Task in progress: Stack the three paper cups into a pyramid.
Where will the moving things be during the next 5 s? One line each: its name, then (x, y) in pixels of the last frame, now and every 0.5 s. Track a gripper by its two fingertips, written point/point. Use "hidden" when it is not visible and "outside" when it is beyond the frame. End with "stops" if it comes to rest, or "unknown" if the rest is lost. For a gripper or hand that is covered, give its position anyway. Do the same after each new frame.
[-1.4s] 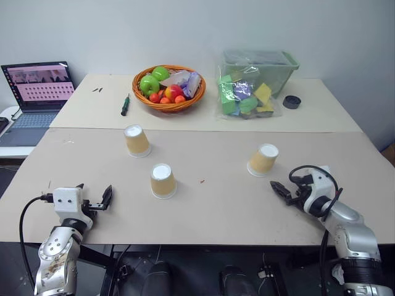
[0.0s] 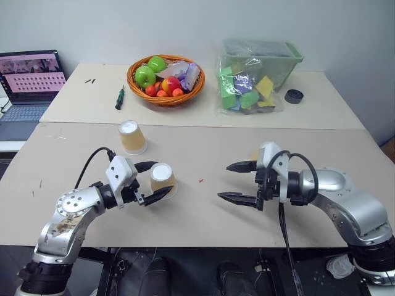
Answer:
tan paper cup: (163, 181) (175, 179) (191, 177) (207, 175) (208, 175) (209, 175) (209, 175) (209, 175) (209, 175) (222, 177) (226, 177)
tan paper cup: (132, 137) (133, 137) (133, 137) (134, 137) hidden (143, 132) (144, 132) (147, 130) (162, 165) (188, 175) (195, 177)
left gripper: (158, 162)/(173, 186) (166, 155)/(182, 178) (175, 146)/(191, 169) (183, 137)/(199, 159) (155, 130)/(177, 144) (132, 126)/(158, 131) (131, 124)/(156, 126) (137, 123)/(156, 123) (159, 150)/(172, 165) (185, 158)/(198, 177) (176, 147)/(187, 171)
right gripper: (226, 168)/(217, 194) (228, 166)/(218, 191) (230, 161)/(219, 187) (231, 157)/(219, 182) (230, 157)/(219, 181) (229, 158)/(217, 181) (229, 158)/(217, 181) (230, 160)/(218, 183) (232, 160)/(220, 183) (238, 159)/(224, 180) (271, 162)/(255, 183)

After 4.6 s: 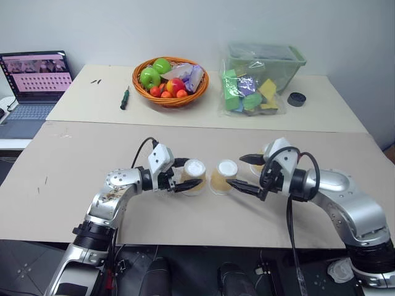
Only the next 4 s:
tan paper cup: (265, 160) (268, 161) (263, 156) (262, 156) (263, 156) (240, 111) (214, 145) (210, 156) (211, 157)
left gripper: (191, 160)/(203, 180) (173, 144)/(183, 168) (175, 133)/(187, 160) (175, 135)/(187, 161) (177, 138)/(188, 165) (178, 142)/(189, 169) stops
right gripper: (239, 158)/(225, 180) (279, 163)/(263, 183) (288, 147)/(267, 158) (274, 142)/(255, 151) (270, 141)/(254, 149) (248, 86)/(233, 106) (212, 121)/(207, 146) (205, 132)/(202, 157) (214, 101)/(216, 133)

